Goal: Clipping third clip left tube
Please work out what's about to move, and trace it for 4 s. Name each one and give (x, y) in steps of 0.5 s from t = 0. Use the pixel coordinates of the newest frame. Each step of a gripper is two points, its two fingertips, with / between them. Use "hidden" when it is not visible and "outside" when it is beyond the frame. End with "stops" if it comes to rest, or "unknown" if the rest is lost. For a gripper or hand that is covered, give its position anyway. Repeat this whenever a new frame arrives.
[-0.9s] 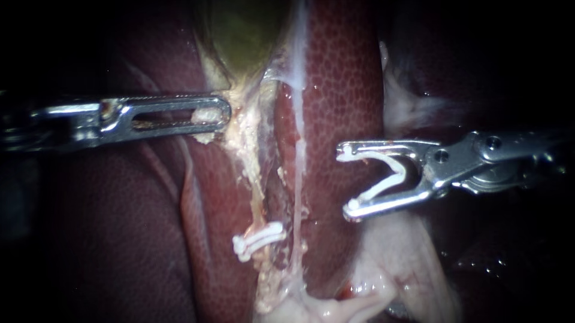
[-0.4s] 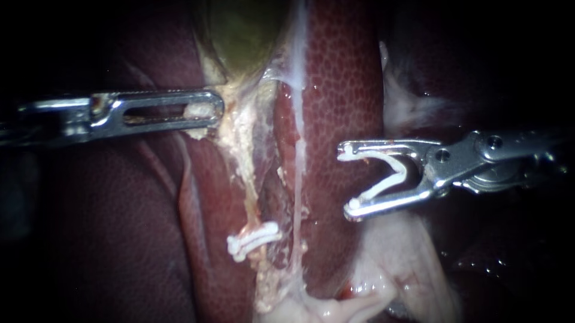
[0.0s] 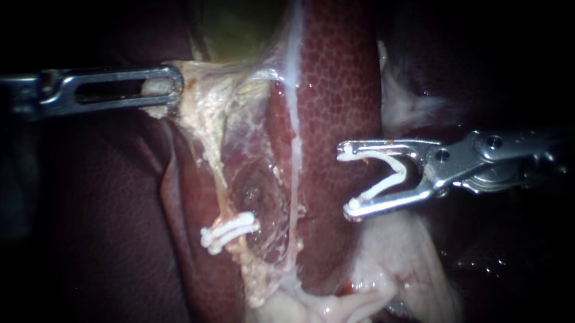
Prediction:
white surgical clip: (375, 178) (372, 179) (312, 185) (252, 192) (228, 209) (211, 214) (205, 213) (207, 209) (207, 207)
yellowish cystic duct: (219, 179) (216, 179) (217, 179) (217, 180) (208, 182) (206, 182) (208, 182) stops
right gripper: (338, 147)/(345, 214) (335, 148)/(341, 214) (279, 156)/(281, 217) (223, 164)/(220, 219) (200, 181)/(197, 239) (181, 187)/(181, 244) (174, 192)/(177, 237) (174, 200)/(176, 224) (173, 205)/(174, 215)

